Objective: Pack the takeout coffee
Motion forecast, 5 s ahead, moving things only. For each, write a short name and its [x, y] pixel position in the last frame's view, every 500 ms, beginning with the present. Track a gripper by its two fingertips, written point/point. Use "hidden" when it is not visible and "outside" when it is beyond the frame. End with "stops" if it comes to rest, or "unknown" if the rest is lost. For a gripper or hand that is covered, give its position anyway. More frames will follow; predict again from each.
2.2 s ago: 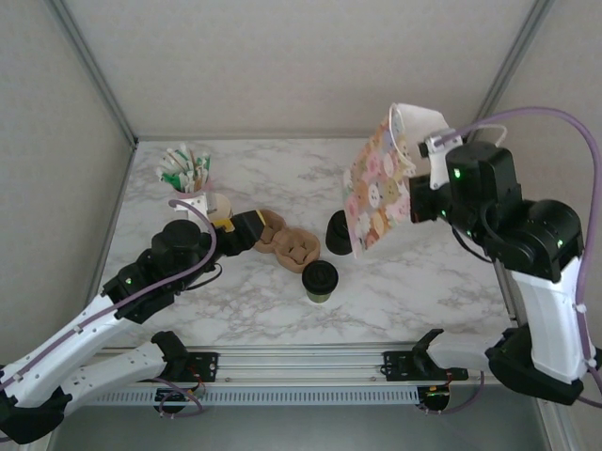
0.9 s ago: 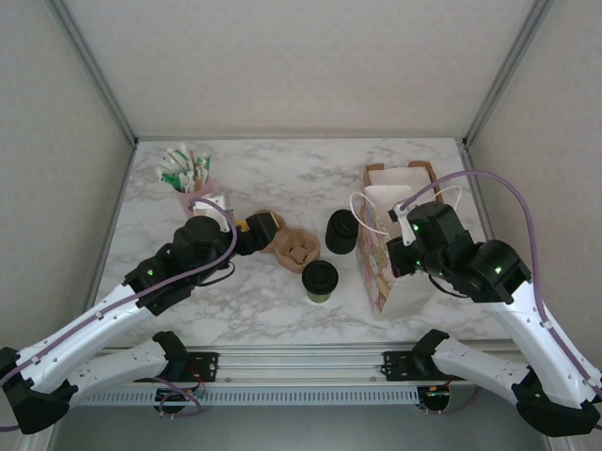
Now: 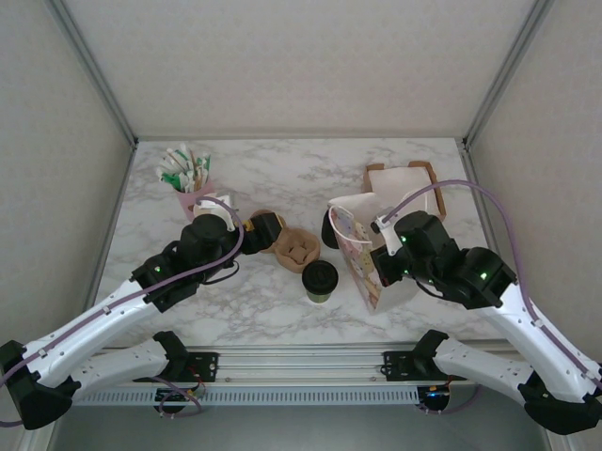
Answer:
patterned paper bag: [378, 254] [374, 242] [378, 228] stops
stack of black lids: [338, 227] [334, 217] [332, 206] [332, 206] [332, 206] [332, 206] [332, 206] hidden [332, 206] stops
robot's left gripper: [249, 223]/[275, 216] [251, 223]/[278, 216] [251, 223]/[279, 216] [244, 220]/[271, 212] [223, 226]/[245, 215] [216, 252]/[237, 238] [230, 276]/[245, 266] [242, 283]/[250, 274] [245, 273]/[249, 265] stops
robot's right gripper: [375, 252]/[375, 252] [365, 240]/[365, 240] [355, 236]/[360, 233] [361, 242]/[395, 226] [350, 237]/[385, 224] [294, 247]/[327, 226] [265, 245]/[296, 221] [273, 241]/[290, 229] [273, 237]/[286, 228] [272, 236]/[285, 227] [275, 241]/[287, 231]

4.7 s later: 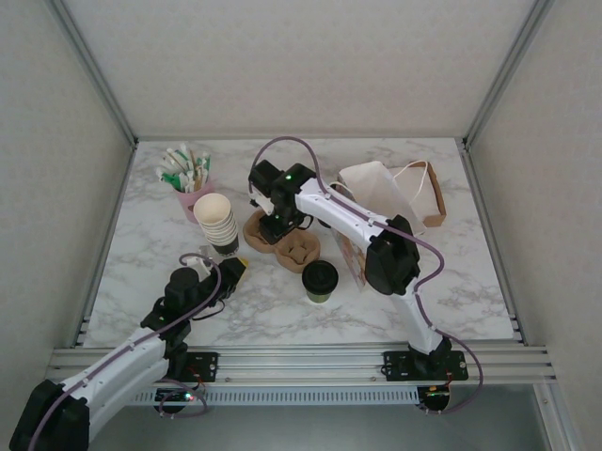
robot's left gripper: [244, 267]/[246, 261] [245, 267]/[248, 261] [248, 261]/[251, 255] [248, 259]/[251, 254] [246, 257]/[249, 252] [243, 257]/[245, 252] [243, 258]/[245, 252] [243, 258]/[245, 253] [244, 258]/[245, 253] [247, 256]/[248, 251] [251, 248]/[251, 244]

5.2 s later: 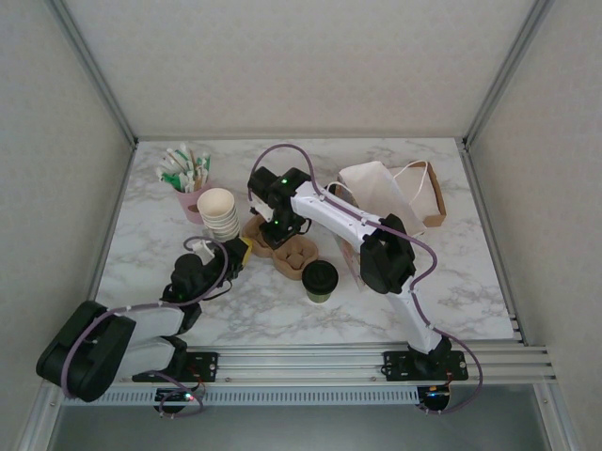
robot's left gripper: [249, 245]/[250, 241] [245, 253]/[246, 249] [241, 261]/[243, 256] [253, 263]/[255, 257] [255, 263]/[257, 256] [255, 261]/[256, 254] stops

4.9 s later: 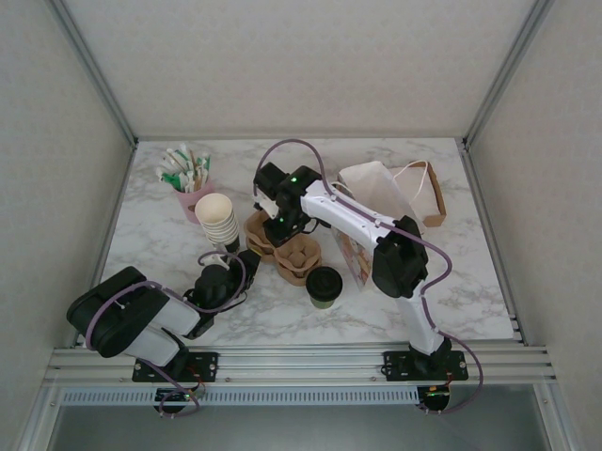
brown pulp cup carrier: [282, 241] [280, 227] [275, 214] [264, 204] [259, 191] [282, 173] [335, 162] [369, 166] [376, 174] [378, 184] [382, 191]
robot's left gripper: [258, 259]/[260, 252] [259, 255]/[261, 248] [256, 254]/[260, 244] [250, 254]/[255, 243] [246, 251]/[252, 239] [249, 237]/[260, 221] [269, 220]/[285, 207] [285, 209]/[301, 200] [294, 208]/[308, 201] [304, 207]/[318, 200] [311, 206]/[325, 200]
robot's right gripper: [278, 242]/[286, 236] [278, 228]/[287, 222] [272, 215]/[281, 209] [258, 203]/[267, 198] [252, 194]/[261, 188] [272, 179]/[283, 172] [336, 162]/[348, 159] [367, 161]/[379, 162] [372, 172]/[384, 174] [372, 184]/[383, 185] [376, 187]/[388, 188]

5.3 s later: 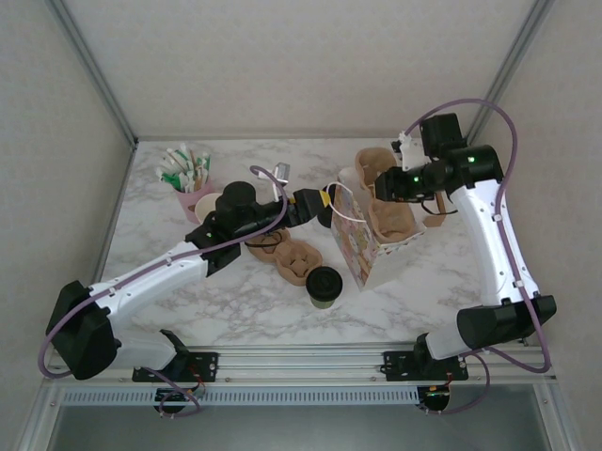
brown pulp cup carrier: [385, 195] [385, 198] [382, 201] [383, 202] [384, 202] [385, 202] [385, 203] [384, 205] [385, 210] [386, 218] [384, 222]
robot's right gripper: [379, 193]/[390, 194] [377, 198]/[389, 198] [374, 201]/[386, 200] [375, 202]/[387, 202] [377, 202]/[388, 201] [379, 201]/[391, 200] [374, 206]/[386, 205] [375, 208]/[386, 207] [377, 212]/[388, 211] [377, 220]/[388, 219] [372, 224]/[384, 222]

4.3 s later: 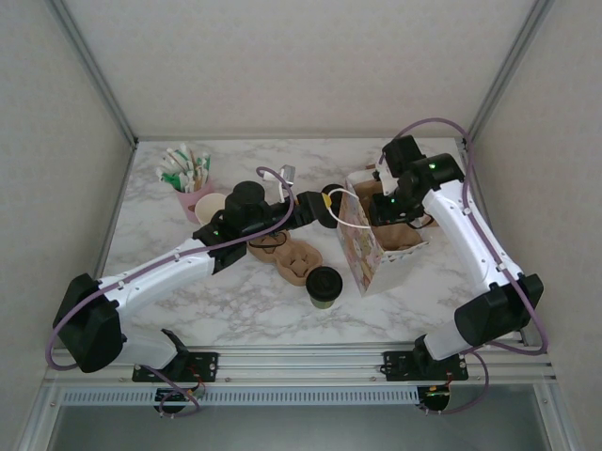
brown pulp cup carrier: [388, 216] [385, 221] [383, 226] [383, 234] [382, 241] [381, 248] stops
robot's left gripper: [320, 205]/[329, 200] [320, 205]/[329, 200] [320, 204]/[329, 200] [320, 204]/[329, 200] [320, 204]/[329, 200] [320, 204]/[329, 200] [320, 204]/[329, 200] [319, 204]/[329, 199] [314, 201]/[327, 196] [302, 195]/[319, 190] [276, 191]/[295, 186]
robot's right gripper: [377, 221]/[389, 219] [373, 221]/[385, 219] [373, 231]/[384, 229] [371, 239]/[382, 237] [370, 249]/[380, 247] [369, 254]/[380, 252] [368, 258]/[382, 256] [368, 254]/[385, 251] [369, 240]/[395, 237] [373, 221]/[407, 219] [377, 215]/[416, 213]

